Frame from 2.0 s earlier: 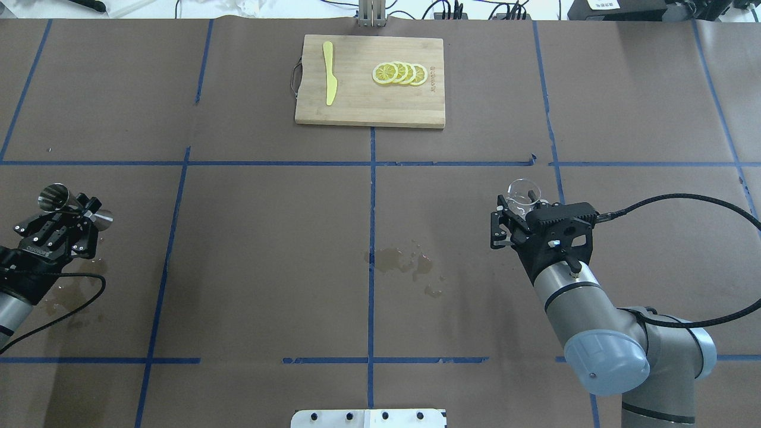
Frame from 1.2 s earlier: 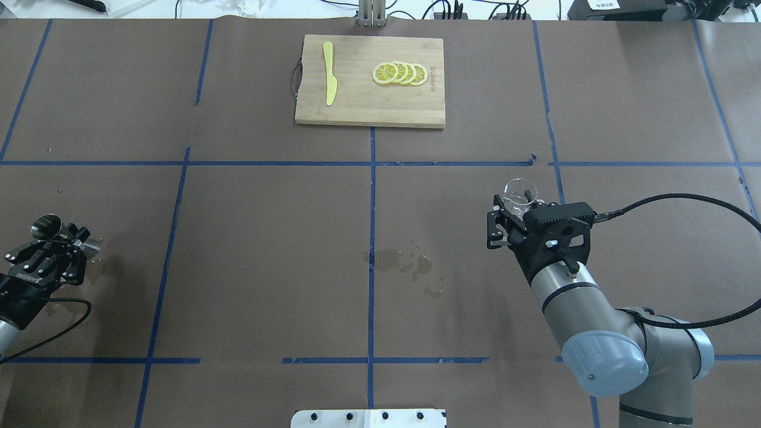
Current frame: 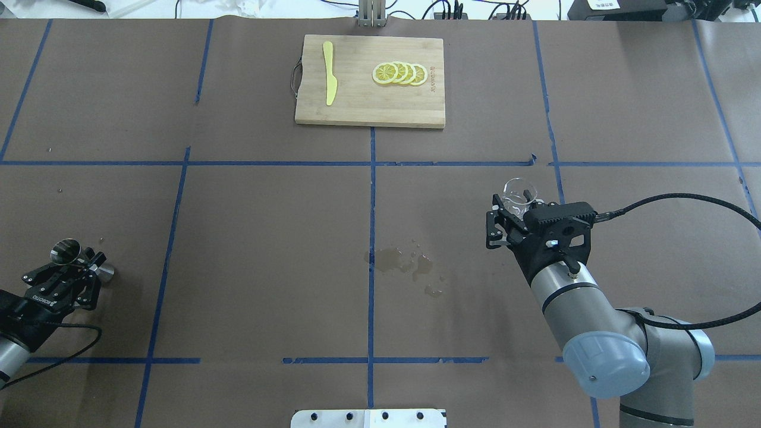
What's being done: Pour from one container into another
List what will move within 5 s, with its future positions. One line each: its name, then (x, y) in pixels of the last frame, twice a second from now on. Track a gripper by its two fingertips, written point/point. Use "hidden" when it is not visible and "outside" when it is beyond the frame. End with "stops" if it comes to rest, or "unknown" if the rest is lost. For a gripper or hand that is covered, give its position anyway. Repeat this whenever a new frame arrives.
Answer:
clear glass cup: (518, 197) (518, 197) (518, 197) (517, 196) (517, 196) (518, 196) (520, 197) (522, 199) (523, 201) (528, 211) (537, 227)
robot's left gripper: (94, 252)/(103, 256) (95, 255)/(104, 258) (92, 256)/(108, 262) (79, 256)/(114, 269) (65, 261)/(105, 277) (55, 285)/(93, 303) (26, 295)/(62, 313) outside/(16, 297) outside outside/(12, 226) outside/(27, 182)
robot's right gripper: (499, 195)/(526, 191) (499, 195)/(526, 191) (498, 195)/(526, 191) (498, 194)/(525, 191) (498, 194)/(525, 191) (498, 194)/(526, 190) (502, 194)/(529, 191) (503, 195)/(530, 192) (503, 196)/(530, 194) (506, 205)/(532, 205) (520, 216)/(545, 217)

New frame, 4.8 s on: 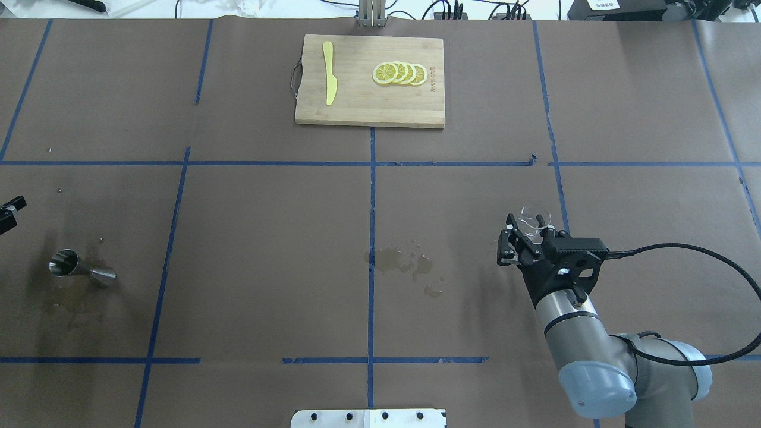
clear glass cup: (534, 225) (543, 233) (551, 238) (554, 240) (557, 241) (559, 243) (562, 245) stops
robot's left gripper: outside/(23, 198) outside/(34, 157) outside/(29, 144) outside/(31, 140) stops
robot's right gripper: (514, 215)/(539, 215) (527, 221)/(552, 222) (536, 228)/(560, 229) (539, 229)/(563, 231) (541, 230)/(565, 232) (543, 231)/(567, 233) (543, 231)/(572, 234) (536, 233)/(580, 238) (535, 232)/(579, 237) (538, 243)/(583, 246) (544, 266)/(590, 266)

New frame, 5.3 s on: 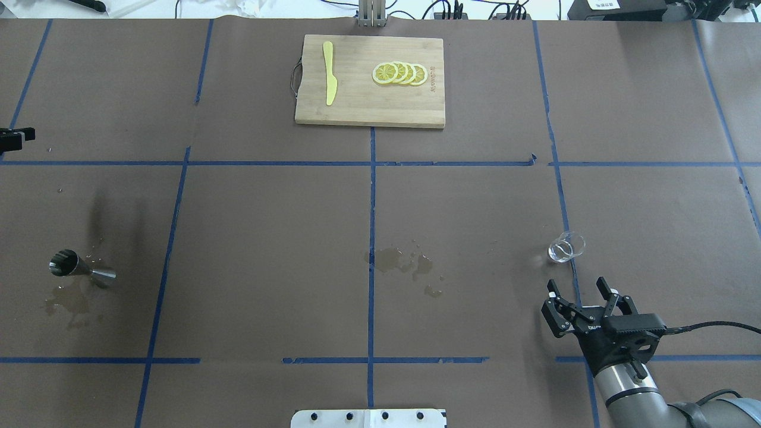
robot's left gripper: outside/(33, 134) outside/(38, 139) outside/(12, 128) outside outside outside outside outside outside outside outside
robot's right gripper: (554, 279)/(601, 277) (609, 285)/(657, 282) (654, 283)/(701, 277) (688, 255)/(735, 248) (741, 197)/outside outside outside outside outside outside outside

